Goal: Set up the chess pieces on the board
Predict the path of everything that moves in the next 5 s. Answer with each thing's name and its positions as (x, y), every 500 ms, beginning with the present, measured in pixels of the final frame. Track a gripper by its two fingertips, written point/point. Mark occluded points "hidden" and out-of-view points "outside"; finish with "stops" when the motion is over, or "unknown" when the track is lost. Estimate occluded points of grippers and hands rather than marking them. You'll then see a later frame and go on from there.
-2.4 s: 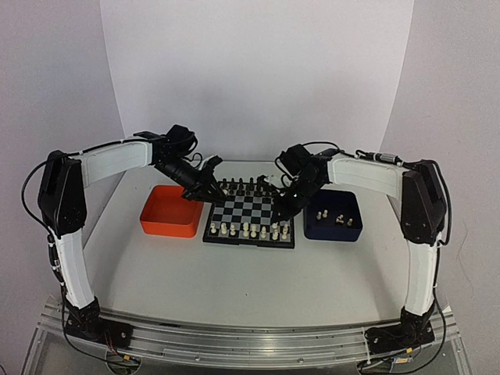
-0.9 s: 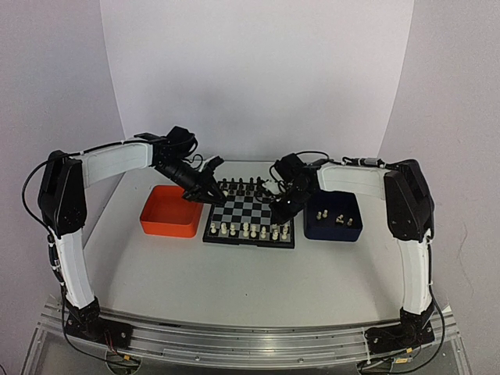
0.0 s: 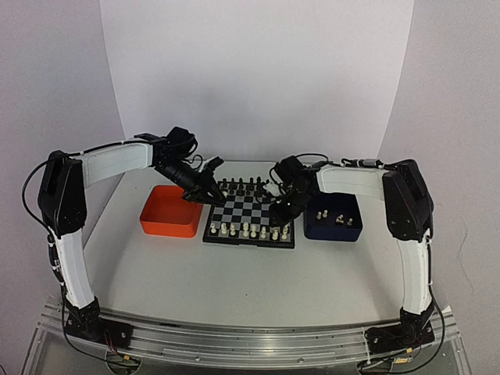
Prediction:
white pawn: (225, 195) (230, 192) (234, 190) (239, 189) (245, 188) (244, 189) (248, 183) (249, 148) (245, 147) stops
robot's left gripper: (223, 203)/(224, 202) (225, 200)/(226, 199) (235, 198)/(234, 199) (239, 192)/(239, 192) (244, 194)/(244, 194) (243, 194)/(244, 195) (232, 185)/(240, 193) (229, 155)/(232, 153) (236, 150)/(236, 147) (238, 148)/(238, 146) (243, 148)/(243, 147)
robot's right gripper: (271, 225)/(277, 221) (264, 210)/(276, 205) (249, 178)/(256, 179) (242, 181)/(248, 186) (240, 183)/(244, 187) (241, 185)/(242, 186) (248, 178)/(250, 179) (251, 145)/(251, 146) (248, 144)/(248, 146) stops

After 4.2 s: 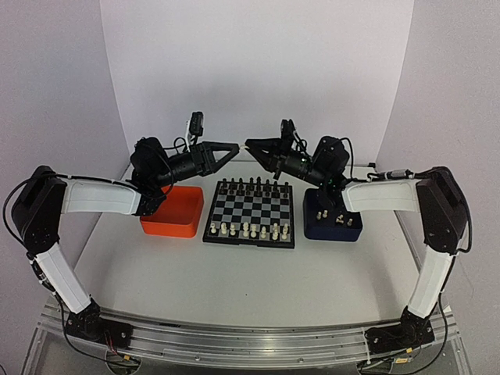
white pawn: (244, 147) (245, 146) (245, 146) (247, 150) (262, 176) (274, 200) (269, 212) (265, 223) stops
robot's left gripper: (237, 149)/(237, 147) (239, 149)/(239, 147) (242, 147)/(243, 147) (242, 150)/(243, 149) (250, 151)/(251, 151) (270, 197)/(272, 197) (266, 211)/(268, 212) (264, 222)/(266, 223) stops
robot's right gripper: (247, 144)/(247, 146) (247, 144)/(247, 146) (247, 144)/(246, 146) (249, 143)/(248, 150) (287, 155)/(291, 174) (319, 180)/(341, 188) (335, 193)/(361, 196) (338, 193)/(364, 195) stops

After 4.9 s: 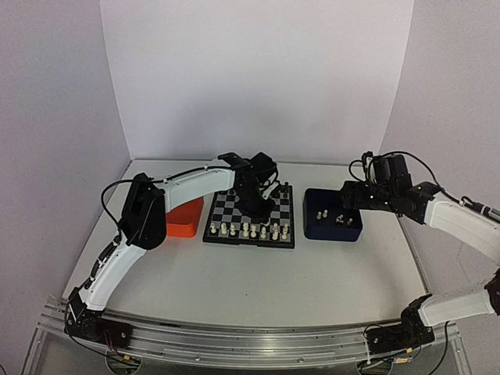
white pawn: (325, 214) (325, 214) (325, 214) (325, 214) (325, 214) (325, 214) (325, 214) (326, 214) (326, 214) (317, 198) (270, 194)
robot's left gripper: (263, 222)/(265, 223) (263, 224)/(265, 225) (263, 223)/(268, 225) (263, 217)/(272, 220) (247, 159)/(276, 169) (177, 141)/(208, 140) (156, 144)/(186, 139) (156, 147)/(186, 142) (156, 147)/(187, 142) (159, 149)/(189, 143) (162, 154)/(192, 150)
robot's right gripper: (340, 193)/(366, 195) (342, 195)/(368, 197) (343, 194)/(370, 196) (343, 194)/(370, 196) (342, 194)/(370, 195) (325, 185)/(353, 187) (324, 203)/(340, 207) (324, 208)/(332, 210) (327, 211)/(327, 211) (332, 188)/(333, 188) (268, 189)/(269, 188)

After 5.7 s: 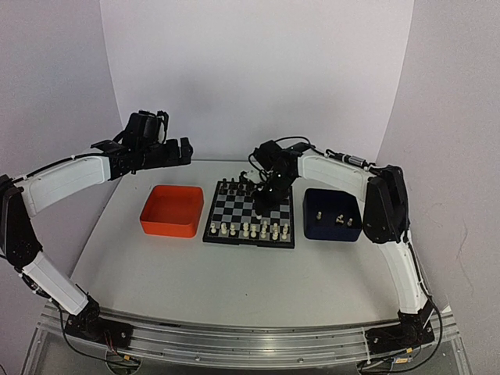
white pawn: (259, 216) (257, 222) (256, 224) stops
robot's left gripper: (162, 156)/(191, 151) (162, 160)/(191, 156) stops
robot's right gripper: (258, 213)/(259, 212) (256, 218)/(257, 218) (256, 223)/(257, 222) (255, 223)/(256, 222) (253, 224)/(258, 221) (251, 217)/(259, 213) (287, 180)/(306, 177) (315, 204)/(331, 204) (316, 211)/(324, 211) (316, 213)/(323, 213) (317, 214)/(321, 214)

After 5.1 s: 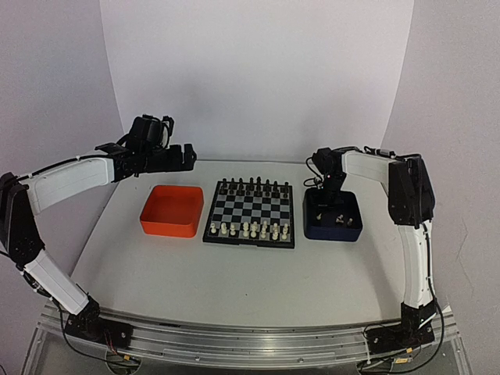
white pawn: (319, 216) (313, 198) (299, 190) (261, 207) (248, 217) (246, 222) stops
robot's right gripper: (318, 214)/(320, 214) (322, 206)/(322, 206) (287, 180)/(287, 180) (250, 203)/(251, 202) (248, 216)/(248, 215) (246, 221)/(246, 221) (245, 223)/(246, 222) (243, 223)/(248, 221) (242, 220)/(247, 218) (239, 217)/(249, 213) (259, 175)/(284, 168)

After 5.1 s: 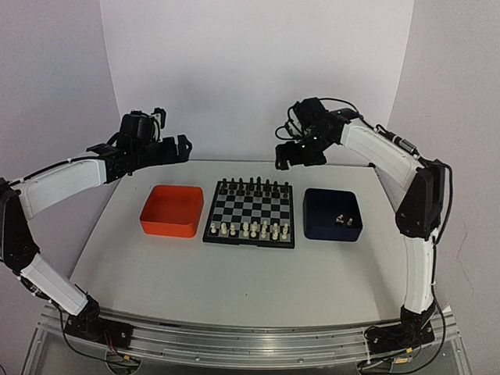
white pawn: (350, 223) (350, 223) (350, 223) (350, 223) (350, 223) (350, 223) (350, 223) (349, 223) (349, 222) (347, 220) (337, 201)
robot's left gripper: (162, 151)/(190, 147) (166, 137)/(191, 129) (163, 130)/(188, 122) (164, 130)/(189, 122) (165, 130)/(189, 122) (165, 132)/(189, 123) (165, 132)/(189, 123) (165, 132)/(189, 124) (165, 132)/(189, 124) (165, 133)/(189, 126) (167, 139)/(191, 132)
robot's right gripper: (276, 167)/(303, 164) (325, 187)/(348, 188) (333, 208)/(350, 203) (340, 211)/(351, 205) (343, 217)/(352, 212) (343, 219)/(351, 214) (345, 221)/(351, 217) (346, 223)/(351, 219) (347, 223)/(350, 221) (347, 219)/(348, 218) (341, 201)/(342, 201)

